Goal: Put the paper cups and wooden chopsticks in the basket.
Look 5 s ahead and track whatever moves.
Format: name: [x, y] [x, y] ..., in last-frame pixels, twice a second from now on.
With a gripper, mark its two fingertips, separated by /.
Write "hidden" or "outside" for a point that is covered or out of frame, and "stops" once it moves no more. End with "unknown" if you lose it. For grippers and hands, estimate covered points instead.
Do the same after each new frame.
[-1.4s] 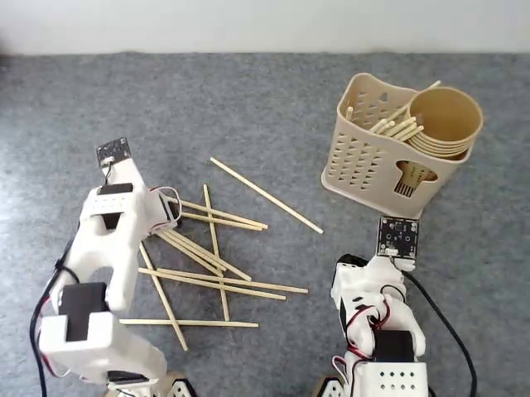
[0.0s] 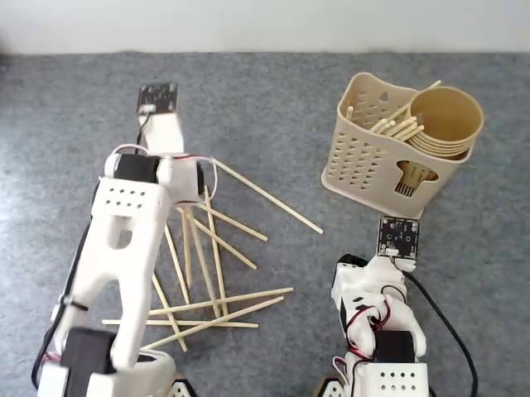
wooden chopstick: [200, 249] [250, 180] [301, 110] [344, 56] [358, 74] [367, 133] [365, 135] stops
wooden chopstick: [205, 229] [205, 229] [205, 228] [205, 227] [205, 227] [205, 227] [205, 227] [205, 227] [205, 227] [205, 227] [187, 232]
wooden chopstick: [185, 219] [184, 225] [184, 232] [184, 237] [184, 237] [184, 237] [184, 237] [184, 237] [184, 237] [184, 237] [174, 237]
left gripper: [179, 198]/[185, 197] [235, 128]/[243, 127] [291, 57]/[301, 56] [340, 1]/[350, 1] [358, 16]/[370, 17] [360, 69]/[379, 74] [271, 115]/[295, 118] [183, 160]/[211, 161] [151, 198]/[187, 198] [157, 230]/[203, 232] [161, 228]/[188, 230]

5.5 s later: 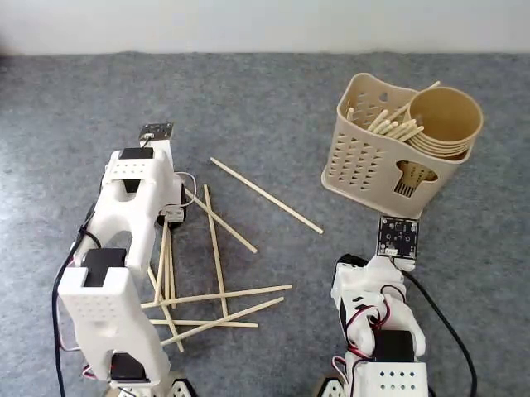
wooden chopstick: [168, 236] [196, 179] [223, 123] [271, 80] [336, 63] [350, 69] [362, 86] [368, 109] [371, 117] [375, 124] [378, 129]
wooden chopstick: [165, 237] [180, 237] [195, 238] [204, 239] stops
wooden chopstick: [169, 241] [189, 227] [210, 213] [242, 229] [282, 279] stops
wooden chopstick: [216, 296] [218, 300] [221, 304] stops
left gripper: [164, 227]/[174, 227] [190, 170]/[201, 170] [216, 113]/[228, 112] [261, 66]/[274, 63] [325, 42]/[339, 39] [346, 55]/[360, 54] [358, 59]/[373, 61] [356, 92]/[371, 97] [299, 121]/[313, 125] [241, 150]/[256, 153] [203, 175]/[219, 177]

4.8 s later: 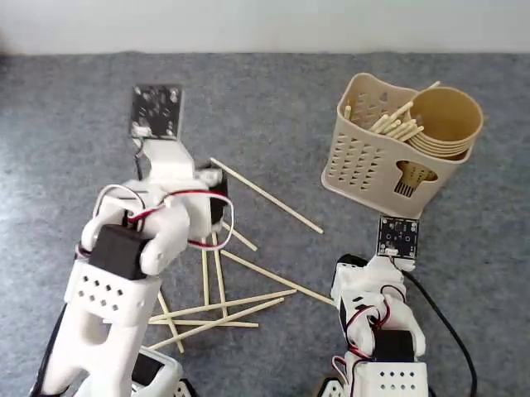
wooden chopstick: [206, 210] [206, 210] [206, 210] [206, 210] [206, 210] [203, 208] [204, 194] [216, 163] [233, 115] [281, 81] [344, 64]
wooden chopstick: [204, 239] [204, 239] [204, 239] [204, 239] [204, 239] [200, 239] [198, 227] [205, 208] [223, 202] [229, 198] [229, 198]
left gripper: [207, 167]/[221, 170] [198, 187]/[216, 188] [191, 202]/[213, 203] [190, 208]/[213, 210] [191, 208]/[215, 210] [195, 209]/[210, 210] [200, 195]/[209, 196] [212, 160]/[221, 160] [229, 111]/[238, 111] [277, 74]/[288, 74] [341, 36]/[354, 36]

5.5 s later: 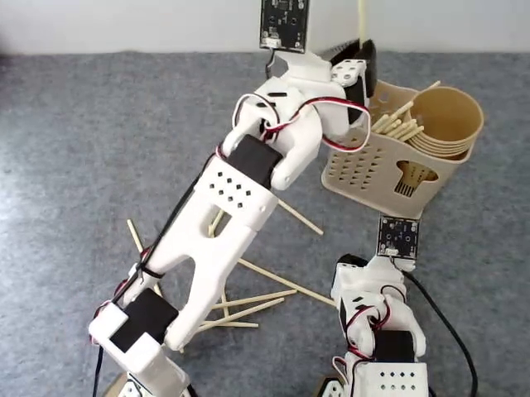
wooden chopstick: [364, 61] [369, 78] [363, 117] [364, 135] stops
left gripper: [359, 39]/[372, 40] [367, 50]/[380, 52] [368, 81]/[386, 87] [352, 88]/[376, 94] [280, 80]/[306, 83] [231, 105]/[256, 108] [219, 151]/[242, 159] [229, 170]/[252, 182] [231, 173]/[253, 185] stops

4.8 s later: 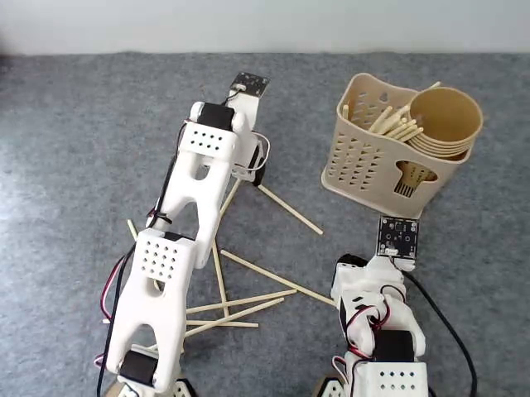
wooden chopstick: [229, 198] [225, 194] [229, 172] [247, 122] [264, 73] [316, 67] [368, 60] [386, 72] [380, 94] [376, 101] [372, 109]
left gripper: [229, 178]/[257, 185] [230, 172]/[246, 176] [235, 147]/[244, 149] [245, 94]/[257, 95] [256, 41]/[269, 41] [311, 29]/[324, 30] [367, 17]/[379, 18] [385, 21]/[404, 26] [378, 36]/[408, 47] [292, 64]/[321, 66] [206, 92]/[234, 84]

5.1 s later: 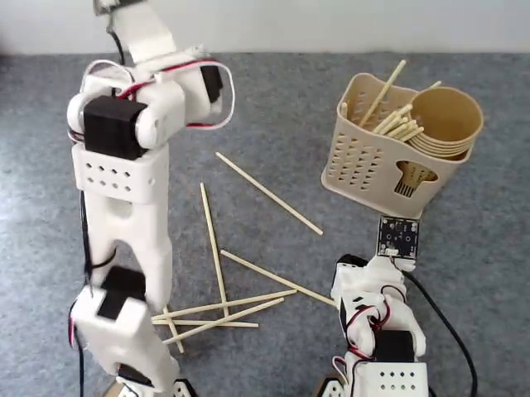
wooden chopstick: [214, 251] [214, 251] [214, 251] [214, 251] [213, 251] [211, 250] [215, 247] [220, 244] [262, 190] [306, 127] [328, 89]
wooden chopstick: [222, 306] [222, 306] [222, 306] [222, 306] [224, 311] [227, 319] [224, 314] [220, 305] stops
left gripper: [189, 98]/[216, 88] [175, 142]/[202, 135] [178, 182]/[206, 176] [187, 203]/[215, 200] [192, 203]/[213, 201] [196, 195]/[207, 194] [202, 183]/[211, 182] [207, 170]/[217, 168] [244, 136]/[256, 135] [280, 84]/[292, 81] [296, 46]/[310, 44]

